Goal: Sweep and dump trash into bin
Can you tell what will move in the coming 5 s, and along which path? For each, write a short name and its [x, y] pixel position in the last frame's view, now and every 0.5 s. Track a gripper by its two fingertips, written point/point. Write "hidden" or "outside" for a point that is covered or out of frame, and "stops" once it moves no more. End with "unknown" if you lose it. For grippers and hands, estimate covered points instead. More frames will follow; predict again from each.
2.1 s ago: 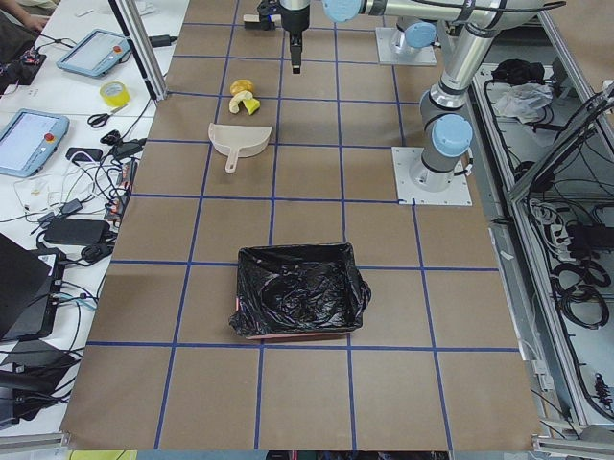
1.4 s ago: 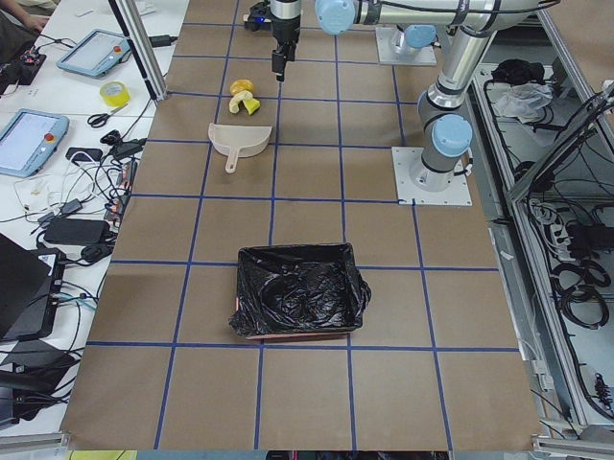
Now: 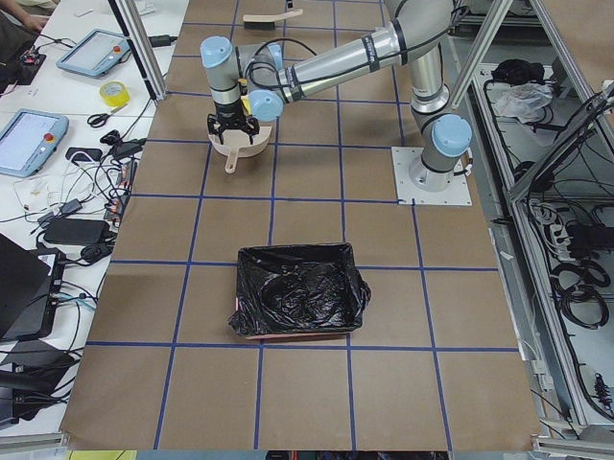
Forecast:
beige hand brush with black bristles: [270, 19] [270, 19] [270, 19] [270, 19] [270, 19] [268, 18] [267, 16] [266, 23] [264, 38] [262, 54] [260, 70]
robot's left gripper: [224, 144]/[251, 144] [220, 159]/[246, 159] [221, 163]/[246, 163] [224, 166]/[248, 165] [228, 166]/[245, 166] [232, 162]/[241, 162] [232, 158]/[241, 158] stops
robot's right gripper: [290, 11]/outside [293, 20]/[292, 9] [295, 24]/[294, 13] [298, 23]/[297, 17] [298, 22]/[298, 18] [297, 19]/[297, 16] [296, 17]/[296, 13] [296, 25]/[296, 20] [298, 50]/[299, 45] [298, 67]/[298, 61] [293, 76]/[294, 71]

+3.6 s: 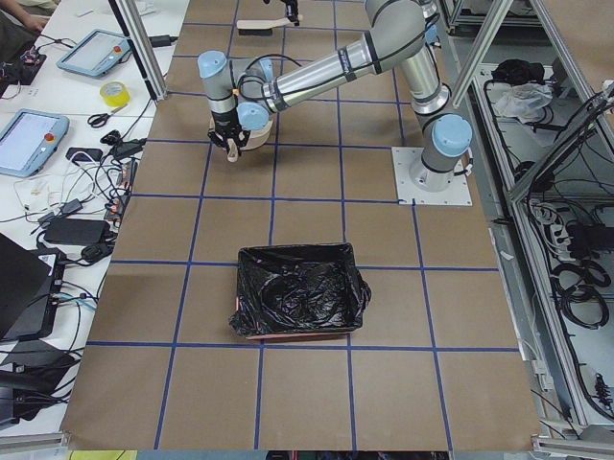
beige hand brush with black bristles: [266, 25] [264, 41] [262, 57] [260, 73] hidden hidden hidden hidden [262, 107] [261, 92] [259, 76]
robot's right gripper: [297, 28]/[297, 24] [298, 55]/[298, 50] [297, 70]/[298, 64] [292, 78]/[293, 72] [290, 84]/[291, 79] [290, 96]/[291, 90] [291, 108]/[292, 103] [293, 114]/[294, 110] [297, 120]/[298, 116] [296, 118]/[298, 114] [296, 99]/[297, 95]

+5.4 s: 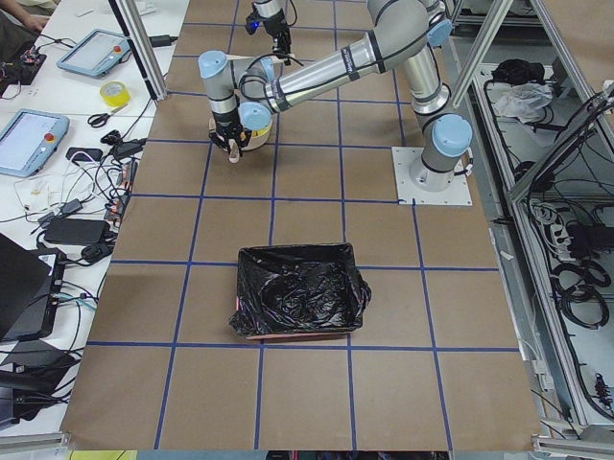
beige dustpan: [241, 134] [243, 138] [246, 143] [263, 168] [277, 198] [285, 236] [293, 274] [292, 290] [287, 293] [282, 296] [288, 293]
beige hand brush with black bristles: [257, 63] [259, 40] [261, 17] [264, 16] [266, 15] [266, 15] stops
round orange bread roll: hidden hidden [251, 135] [270, 162] [284, 195] [290, 236] [296, 277] [298, 291] [298, 289] [297, 287] [312, 278]
pale curved croissant: hidden hidden hidden hidden [266, 193] [271, 231] [275, 270] [276, 283] [273, 281] [271, 279] [285, 272]
yellow sponge piece: [258, 129] [260, 132] [263, 137] [285, 164] [301, 197] [309, 239] [318, 280] [318, 298] [313, 301] [308, 304] [313, 297]
robot's left gripper: [232, 156]/[241, 156] [230, 158]/[240, 158] [230, 168]/[240, 169] [242, 198]/[253, 200] [255, 234]/[267, 237] [250, 281]/[262, 287] [244, 313]/[254, 321] [236, 323]/[245, 333] [225, 315]/[232, 325] [223, 304]/[230, 315] [236, 294]/[243, 304]
robot's right gripper: [288, 66]/[289, 62] [289, 35]/[291, 31] [292, 15]/[293, 11] stops

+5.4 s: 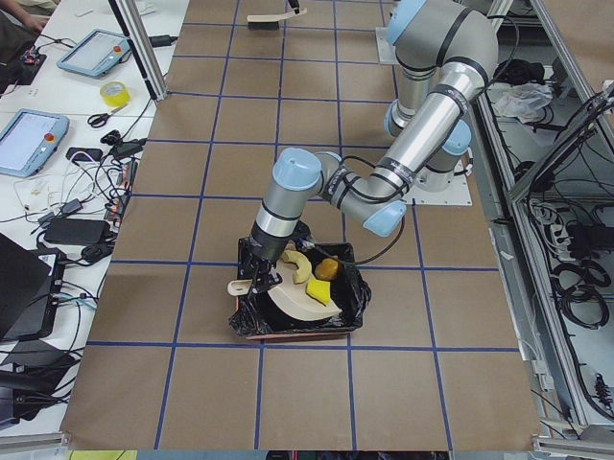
beige dustpan: [295, 289] [291, 291] [300, 284] [311, 276] [316, 269] [311, 265] [308, 262] [306, 259] [296, 222] [286, 184] [269, 156]
pale curved croissant: [299, 264] [310, 269] hidden hidden hidden hidden hidden [312, 271] stops
yellow sponge piece: [319, 290] [316, 296] [325, 290] [335, 283] [335, 286] [323, 303] [317, 309] [320, 302] stops
robot's left gripper: [242, 287]/[249, 297] [239, 279]/[246, 289] [257, 266]/[265, 276] [268, 251]/[278, 259] [279, 241]/[289, 248] [278, 236]/[289, 244] [280, 233]/[291, 240] [273, 236]/[283, 244] [273, 229]/[285, 238] [270, 211]/[283, 217] [251, 188]/[263, 191]
robot's right gripper: [297, 17]/[297, 12] [297, 17]/[296, 11] [292, 9]/[293, 2] outside outside outside outside outside stops

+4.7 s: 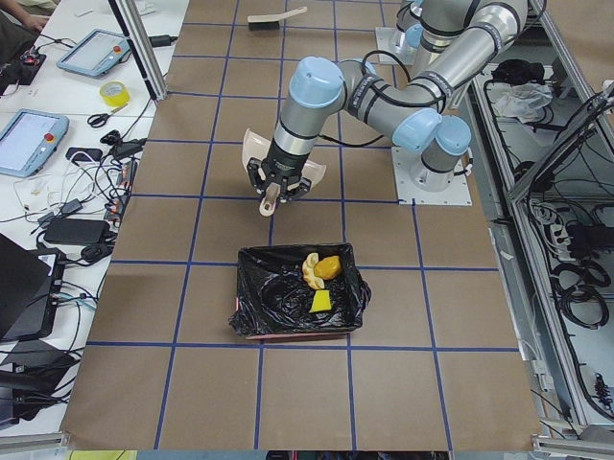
beige dustpan: [282, 169] [259, 146] [243, 132] [240, 134] [238, 136] [238, 138] [239, 140] stops
robot's left gripper: [262, 202]/[275, 206] [243, 179]/[255, 181] [234, 164]/[244, 164] [228, 160]/[237, 160] [225, 160]/[234, 161] [226, 163]/[235, 163] [227, 164]/[236, 164] [229, 165]/[238, 165] [227, 161]/[239, 162] [225, 132]/[238, 131] [238, 95]/[253, 92]

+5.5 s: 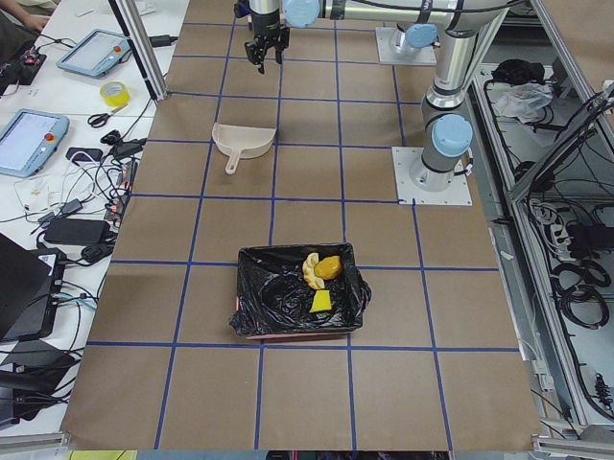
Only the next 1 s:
robot's left gripper: [262, 73]/[278, 64] [272, 67]/[285, 49] [276, 70]/[284, 53]

